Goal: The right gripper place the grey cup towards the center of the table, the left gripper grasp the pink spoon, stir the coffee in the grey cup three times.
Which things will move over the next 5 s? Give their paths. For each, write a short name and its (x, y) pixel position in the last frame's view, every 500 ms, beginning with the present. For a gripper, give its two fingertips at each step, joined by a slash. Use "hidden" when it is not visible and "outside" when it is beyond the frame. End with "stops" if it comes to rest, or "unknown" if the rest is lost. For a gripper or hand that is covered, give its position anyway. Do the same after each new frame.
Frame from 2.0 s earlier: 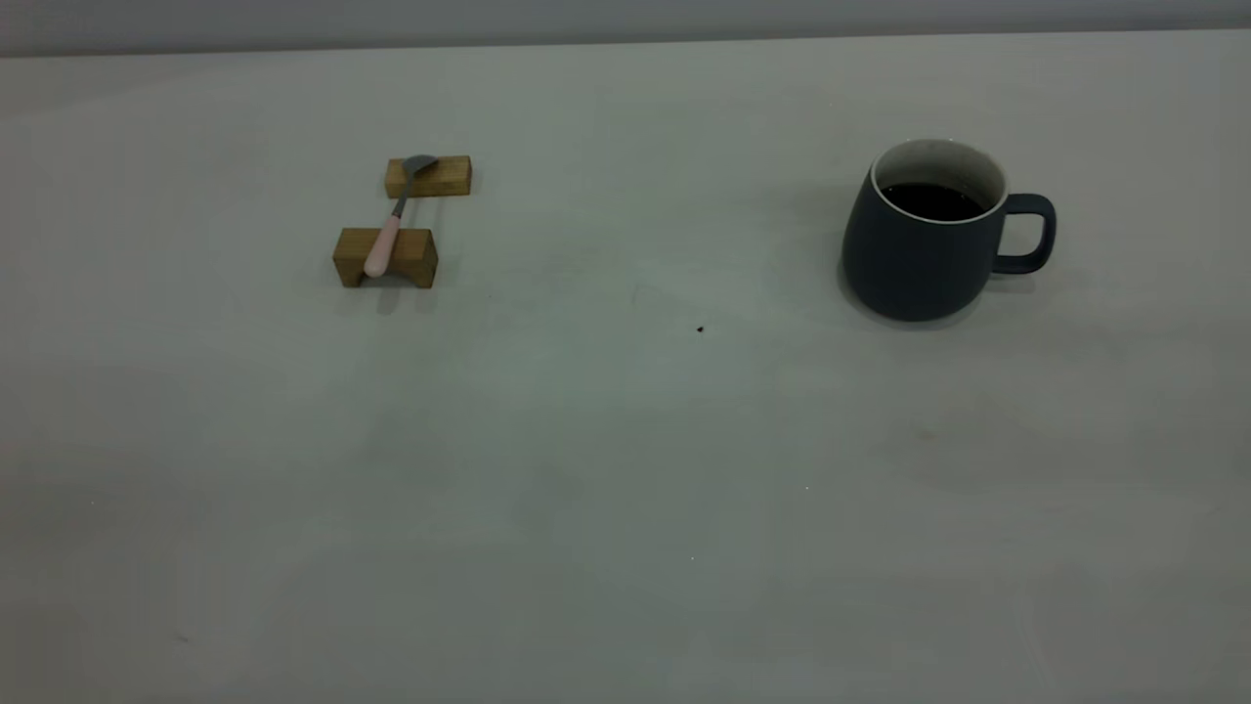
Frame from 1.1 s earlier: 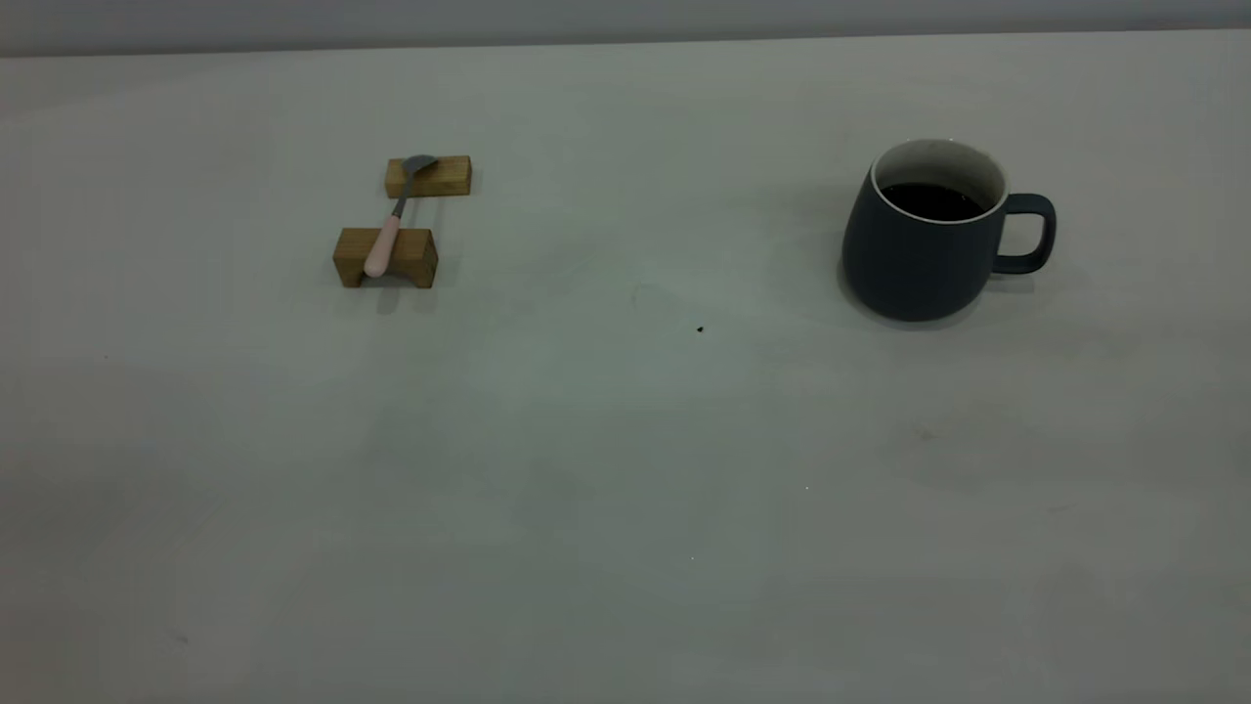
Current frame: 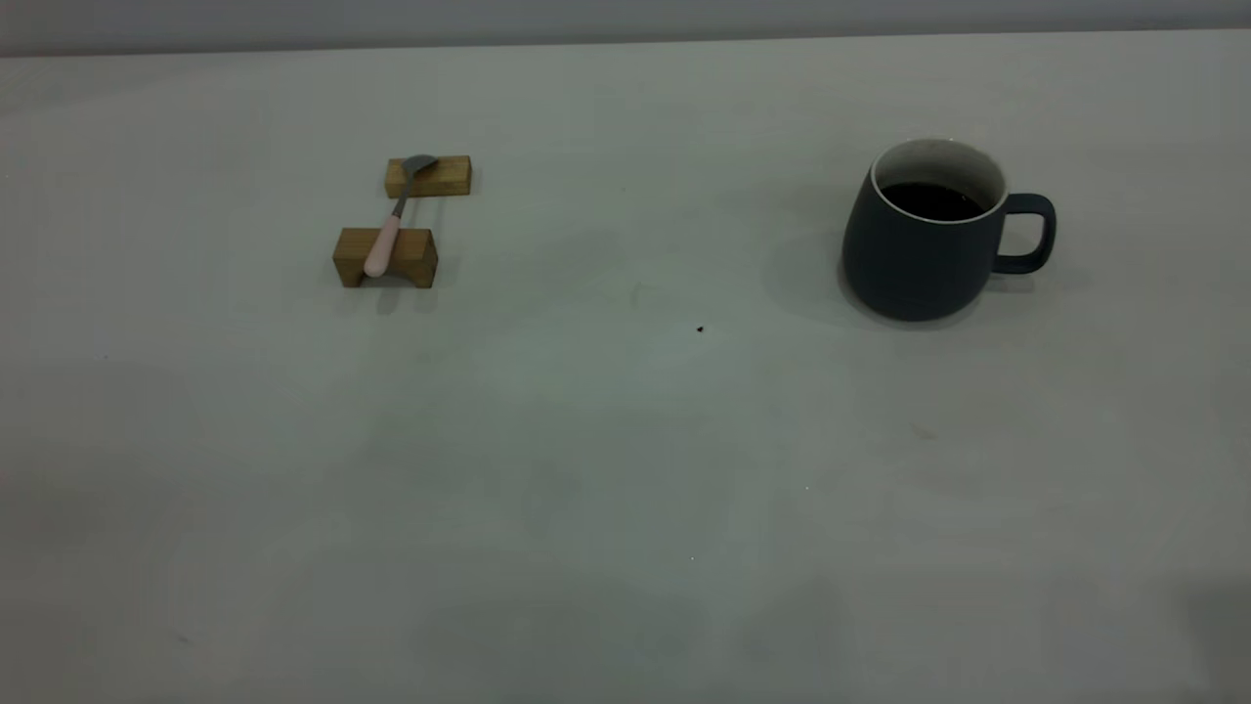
dark grey cup of coffee: (934, 231) (934, 231) (934, 231) (934, 231) (925, 228) (900, 221) (776, 252) (688, 262) stops
pink-handled spoon: (397, 217) (397, 217) (397, 217) (397, 217) (397, 217) (397, 217) (399, 210) (416, 168) stops
robot's right gripper: outside outside (1134, 231)/(1175, 166) (1073, 231)/(1090, 165) (1019, 251)/(1027, 198) (973, 249)/(975, 233) (854, 269)/(856, 251) (753, 282)/(757, 263) (736, 294)/(756, 241) (789, 133)/(835, 62) outside

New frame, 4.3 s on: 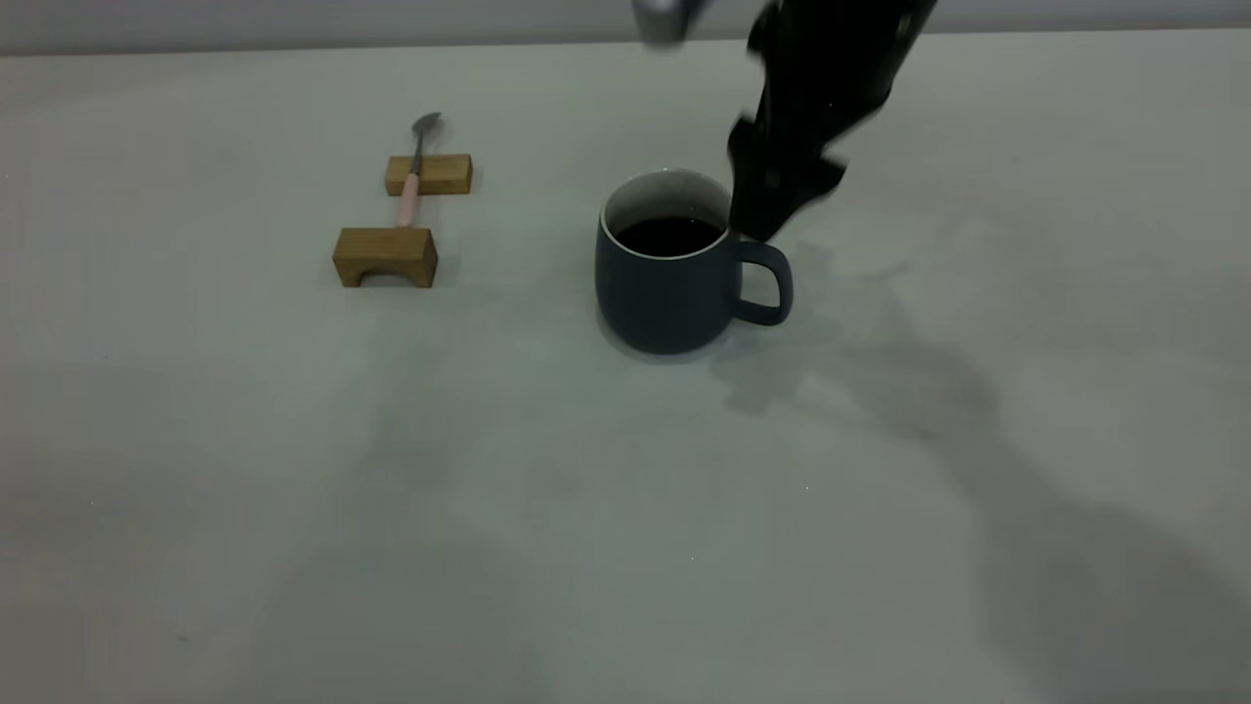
robot's left gripper: outside outside outside outside outside outside outside outside outside (195, 51)/(289, 54) (348, 171)/(427, 171)
robot's right gripper: (744, 234)/(778, 162) outside outside outside outside outside outside outside stops

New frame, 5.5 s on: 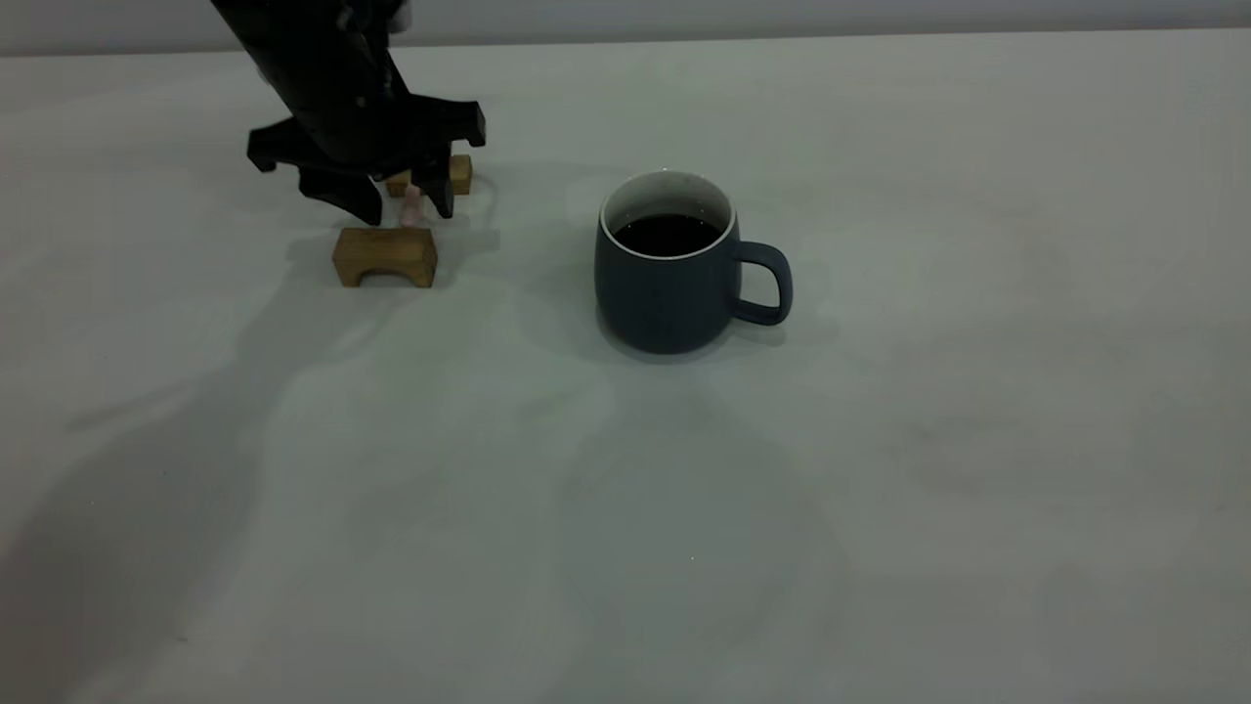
pink-handled spoon: (414, 178) (414, 174) hidden hidden (685, 40) (693, 110) (692, 179) (690, 194) (679, 189) (676, 185) (666, 178)
robot's left gripper: (381, 216)/(454, 210) (412, 210)/(432, 208) outside outside outside (733, 56)/(735, 45) (728, 139)/(732, 126) (718, 165)/(719, 156) (743, 110)/(745, 100) (688, 126)/(689, 117) (758, 118)/(757, 109)

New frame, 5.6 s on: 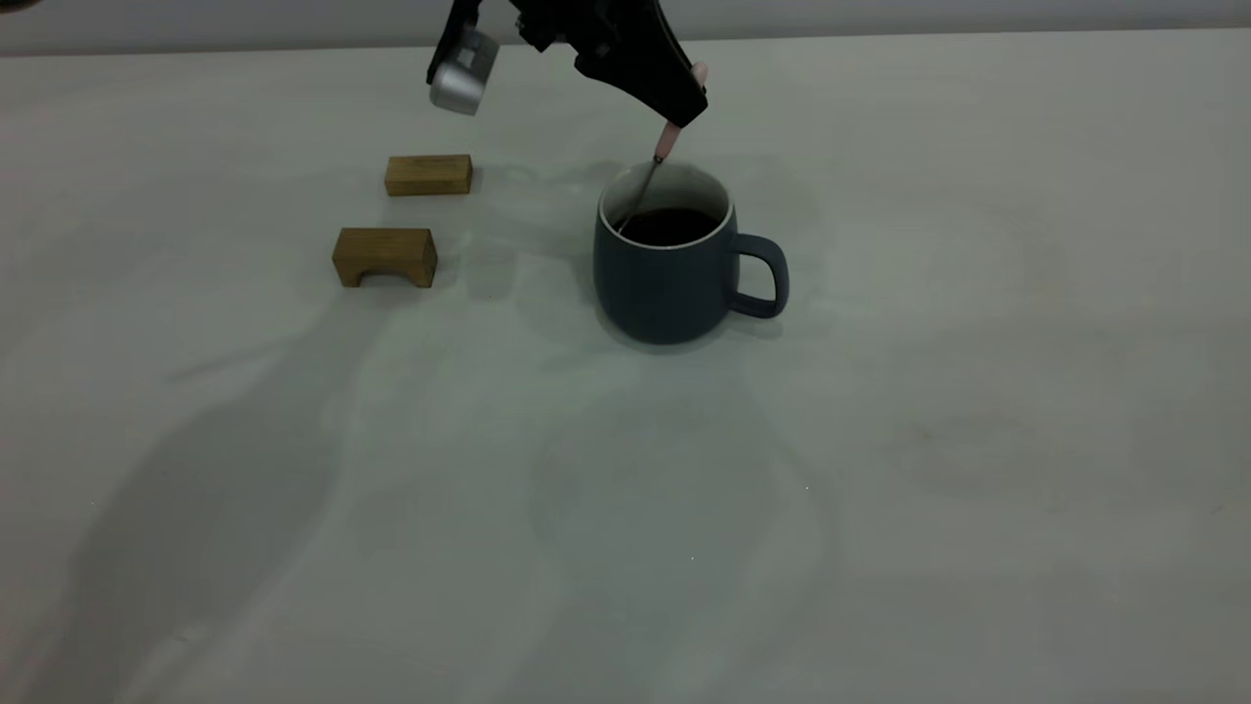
pink-handled spoon: (653, 168) (702, 147) (719, 198) (696, 193) stops
robot's left gripper: (695, 129)/(693, 120) (742, 108)/(746, 95) (794, 136)/(798, 112) (706, 30)/outside outside outside outside outside outside outside outside

